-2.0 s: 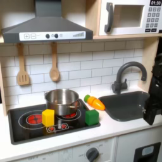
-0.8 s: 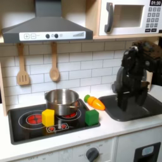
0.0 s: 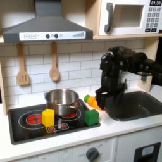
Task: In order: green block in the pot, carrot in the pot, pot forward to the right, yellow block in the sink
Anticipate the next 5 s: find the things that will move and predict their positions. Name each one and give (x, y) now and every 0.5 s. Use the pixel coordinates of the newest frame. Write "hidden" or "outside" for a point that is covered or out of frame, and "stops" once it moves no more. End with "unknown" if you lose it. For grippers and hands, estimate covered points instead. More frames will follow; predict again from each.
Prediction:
green block: (92, 117) (92, 117) (92, 117) (92, 117) (92, 117) (92, 117) (92, 118) (91, 118) (91, 118) (90, 116) (87, 110)
gripper: (110, 103) (100, 104) (96, 106) (95, 107) (94, 110) (93, 113) (92, 116) (90, 120) (90, 120) (91, 121) (87, 106)

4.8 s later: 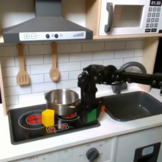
green block: (90, 115) (82, 102) (74, 89) (71, 90) (69, 89) (65, 90) (64, 93) (63, 97) (62, 101) (61, 104) (61, 104)
gripper: (90, 116) (82, 97) (73, 91) (72, 89) (69, 89) (64, 92) (62, 95) (62, 98) (62, 103) (62, 102) (64, 95)

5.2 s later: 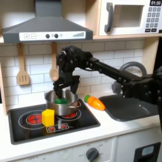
toy carrot: (95, 103) (95, 103) (95, 103) (95, 103) (95, 103) (95, 103) (95, 103) (96, 103) (95, 97) (91, 90) (86, 84)
gripper: (66, 92) (79, 90) (90, 91) (95, 94) (96, 99) (97, 102) (96, 104) (98, 104) (97, 99) (95, 93) (88, 86)

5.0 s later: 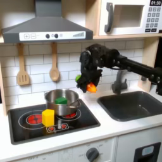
toy carrot: (86, 84) (75, 83) (68, 88) (68, 92) (69, 95) (69, 96) (69, 96) (69, 96) (69, 96) (69, 96) (68, 97)
gripper: (88, 86) (76, 84) (70, 89) (69, 92) (72, 93) (75, 86) (73, 87) (73, 91) (76, 91) stops

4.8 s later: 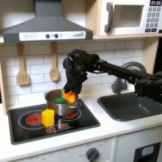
toy carrot: (69, 96) (68, 99) (67, 101) stops
gripper: (76, 90) (72, 92) (71, 93) (79, 88) (80, 88) (73, 94) (73, 94) (70, 92) (65, 96) (64, 100) (63, 103)

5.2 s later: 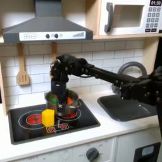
green block: (58, 104) (58, 104) (58, 104) (58, 104) (59, 104) (61, 104) (63, 102) (63, 104) (64, 106) (64, 108) (65, 109)
toy carrot: (67, 101) (67, 101) (67, 101) (68, 100) (70, 100) (72, 100) (74, 99) (74, 101) (75, 103) (75, 104) (75, 106)
steel pot: (63, 102) (63, 102) (63, 102) (63, 102) (65, 101) (67, 102) (69, 100) (69, 102) (70, 104) (71, 106) (71, 108)
gripper: (62, 104) (62, 106) (61, 106) (62, 108) (62, 108) (64, 108) (66, 106) (65, 106) (67, 110) (67, 112) (67, 115)

